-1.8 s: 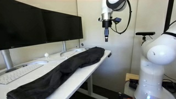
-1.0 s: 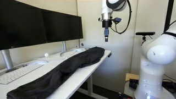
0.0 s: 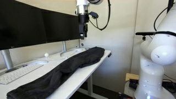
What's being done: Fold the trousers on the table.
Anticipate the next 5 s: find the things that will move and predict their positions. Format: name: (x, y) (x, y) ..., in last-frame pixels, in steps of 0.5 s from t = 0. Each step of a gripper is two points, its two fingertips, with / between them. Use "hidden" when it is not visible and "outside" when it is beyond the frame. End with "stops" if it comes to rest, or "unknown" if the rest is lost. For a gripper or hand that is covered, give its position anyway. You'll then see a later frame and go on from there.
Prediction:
gripper: (86, 37)/(83, 40) (65, 38)/(58, 41) (57, 40)/(48, 43) (57, 43)/(49, 47) (53, 56)/(41, 63) (44, 77)/(24, 95) (31, 93)/outside (32, 94)/outside (40, 92)/outside (37, 97)/outside (33, 93)/(30, 95)

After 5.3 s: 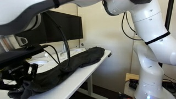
black trousers: (60, 72) (61, 69) (65, 65) (70, 58) (71, 59) (71, 59) (75, 56) (78, 53) (83, 52) (86, 52) (88, 52)
gripper: (31, 89)/(28, 91) (34, 80)/(31, 82) (48, 61)/(46, 62) (67, 47)/(65, 47) (69, 48)/(67, 48) (68, 50)/(67, 51) (72, 42)/(70, 42) (80, 36)/(79, 37) (88, 35)/(87, 35) (94, 35)/(93, 35) (100, 35)/(99, 35)

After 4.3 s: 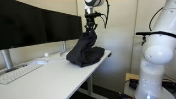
black trousers: (85, 52) (88, 52) (90, 53) (92, 53) (92, 53) (93, 53) (93, 53) (93, 53) stops
gripper: (92, 35)/(91, 35) (98, 35)/(97, 35) (102, 37)/(101, 37) (104, 39)/(103, 39) (105, 39)/(104, 39) (105, 39)/(104, 39) (103, 38)/(102, 39) (99, 37)/(98, 37) (101, 40)/(101, 41) (104, 41)/(100, 42) (105, 40)/(99, 41)

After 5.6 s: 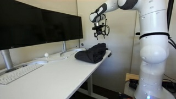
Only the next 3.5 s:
gripper: (104, 39)/(98, 40) (101, 35)/(94, 36) (95, 35)/(87, 36) (89, 38)/(80, 40) (85, 38)/(76, 40) (85, 36)/(76, 38) stops

